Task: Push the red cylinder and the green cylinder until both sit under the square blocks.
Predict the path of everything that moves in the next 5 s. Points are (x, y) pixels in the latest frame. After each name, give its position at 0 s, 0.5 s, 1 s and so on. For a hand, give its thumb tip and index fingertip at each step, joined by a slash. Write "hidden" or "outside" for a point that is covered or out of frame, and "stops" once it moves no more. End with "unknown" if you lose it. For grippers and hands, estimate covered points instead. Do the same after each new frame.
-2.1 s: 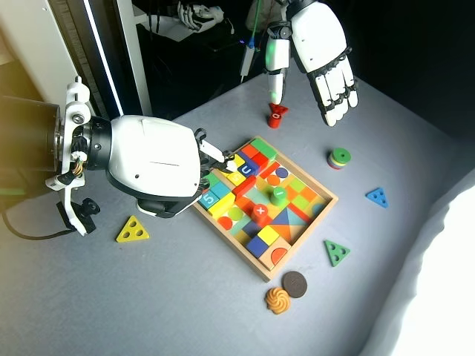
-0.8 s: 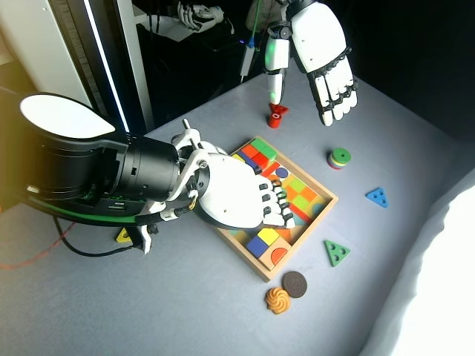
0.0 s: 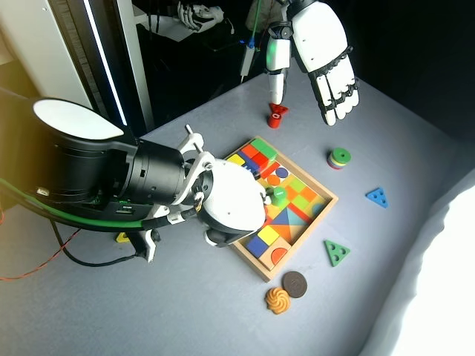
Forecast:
red cylinder with white cross: (260, 213) (260, 213) (260, 213) (260, 213) (260, 213) (260, 213) (254, 213) (246, 212) (238, 212) (232, 214) (226, 216)
left robot hand: (246, 187)/(269, 199) (242, 188)/(269, 198) (239, 191)/(265, 204) (239, 193)/(262, 209) (244, 192)/(267, 206) (243, 192)/(266, 205) (235, 193)/(259, 205) (225, 194)/(251, 205) (215, 195)/(243, 205) (205, 198)/(234, 208) (194, 201)/(225, 212)

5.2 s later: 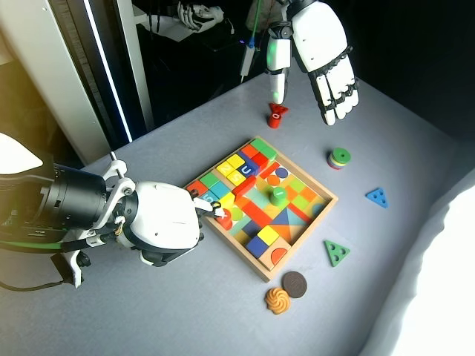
red cylinder with white cross: (223, 217) (232, 216) (234, 216) hidden hidden hidden hidden hidden hidden (224, 219) (224, 219)
left robot hand: (190, 202)/(221, 213) (207, 193)/(229, 207) (217, 188)/(237, 202) (228, 196)/(248, 212) (228, 197)/(248, 212) (223, 197)/(243, 212) (219, 198)/(239, 213) (223, 193)/(241, 207) (249, 180)/(266, 194) (273, 176)/(288, 193) (274, 174)/(287, 193)

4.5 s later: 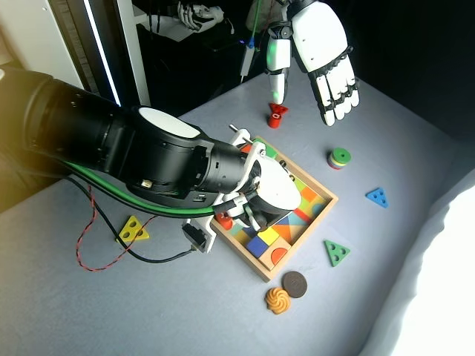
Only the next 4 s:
left robot hand: (273, 176)/(288, 193) (274, 174)/(287, 193) (270, 176)/(284, 193) (260, 178)/(274, 195) (240, 183)/(255, 199) (225, 188)/(242, 203) (222, 188)/(241, 204) (228, 182)/(247, 199) (233, 177)/(254, 195)

